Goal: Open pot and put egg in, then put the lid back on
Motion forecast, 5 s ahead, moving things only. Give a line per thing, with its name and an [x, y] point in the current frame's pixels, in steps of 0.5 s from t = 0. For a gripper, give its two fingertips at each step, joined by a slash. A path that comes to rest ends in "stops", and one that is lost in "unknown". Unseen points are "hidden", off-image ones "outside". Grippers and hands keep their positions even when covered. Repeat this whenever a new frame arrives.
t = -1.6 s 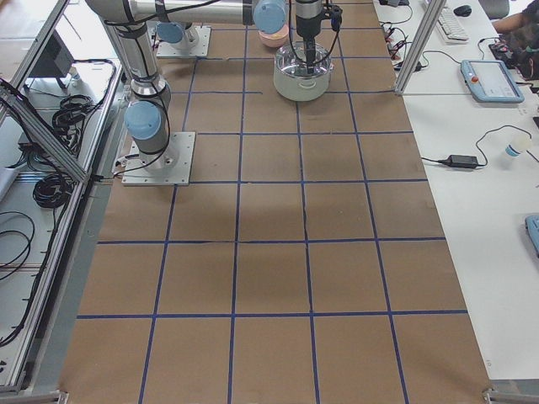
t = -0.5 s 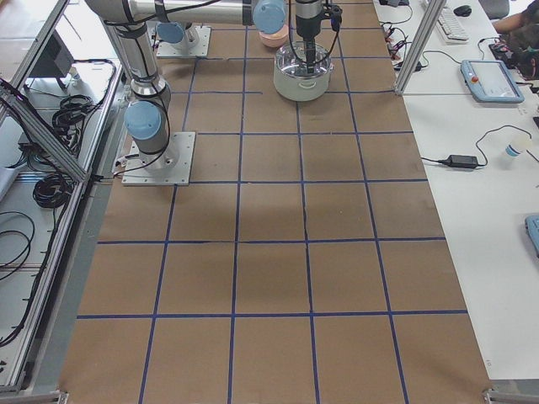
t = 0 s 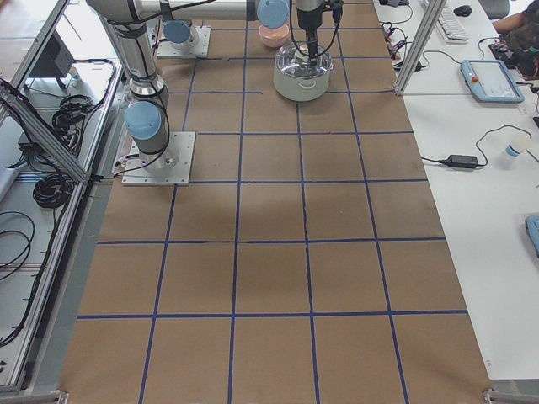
robot's left gripper: outside [268, 7]/[270, 16] [272, 21]/[273, 31] [271, 24]/[271, 34] [270, 25]/[271, 35] [273, 25]/[273, 36] [273, 26]/[274, 36] [273, 26]/[273, 37] [269, 29]/[270, 39] stops
robot's right gripper: [312, 48]/[314, 64] [317, 35]/[317, 51] [314, 34]/[314, 49] [312, 36]/[311, 50] [309, 39]/[309, 53] [307, 41]/[306, 54] [305, 45]/[305, 55] [304, 47]/[304, 55] [307, 42]/[307, 49] [315, 40]/[314, 48] [319, 48]/[318, 57]

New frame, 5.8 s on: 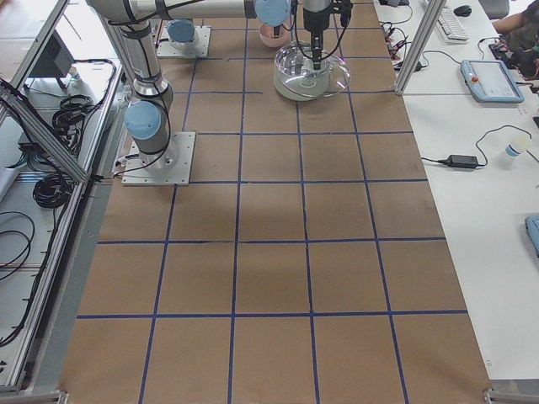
glass pot lid: [315, 74] [315, 78] [314, 81] [313, 81] [312, 81] [310, 81] stops
robot's left gripper: [276, 30]/[275, 39] [278, 31]/[277, 40] [278, 33]/[277, 42] [277, 34]/[276, 43] [277, 36]/[276, 43] [277, 37]/[276, 42] [277, 37]/[277, 42] [279, 32]/[279, 37] [279, 14]/[278, 20] [291, 13]/[291, 18] [307, 36]/[308, 43]

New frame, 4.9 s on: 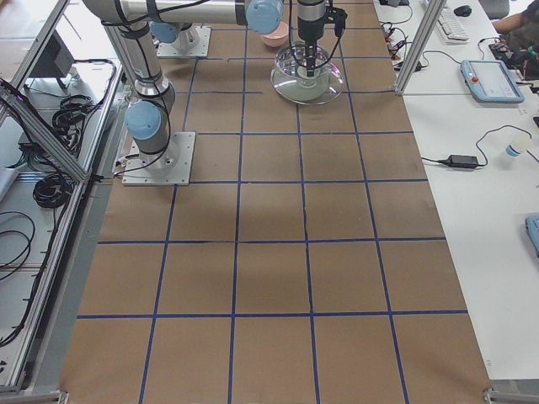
glass pot lid: [307, 82] [307, 82] [306, 82] [306, 82] [305, 79] [305, 74] [305, 67] [305, 60] [305, 58] stops
robot's left gripper: [306, 30]/[307, 36] [308, 50]/[308, 57] [305, 59]/[306, 65] [305, 58]/[305, 66] [305, 52]/[306, 64] [299, 27]/[299, 39] outside/[282, 6] outside outside stops
robot's right gripper: [311, 65]/[310, 75] [310, 66]/[310, 76] [310, 66]/[310, 76] [310, 66]/[310, 76] [309, 65]/[309, 75] [308, 61]/[308, 71] [307, 55]/[307, 64] [307, 47]/[307, 56] [310, 42]/[308, 50] stops

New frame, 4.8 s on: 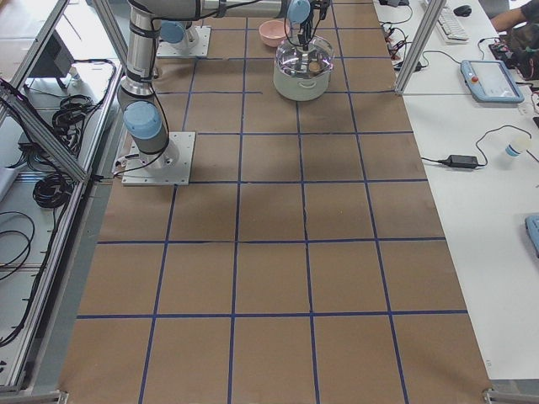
robot's right gripper: [308, 42]/[306, 50] [307, 44]/[305, 51] [307, 46]/[304, 53] [307, 46]/[305, 53] [307, 46]/[304, 54] [311, 42]/[308, 52] [323, 38]/[321, 53] [326, 47]/[326, 64] [324, 50]/[323, 67] stops

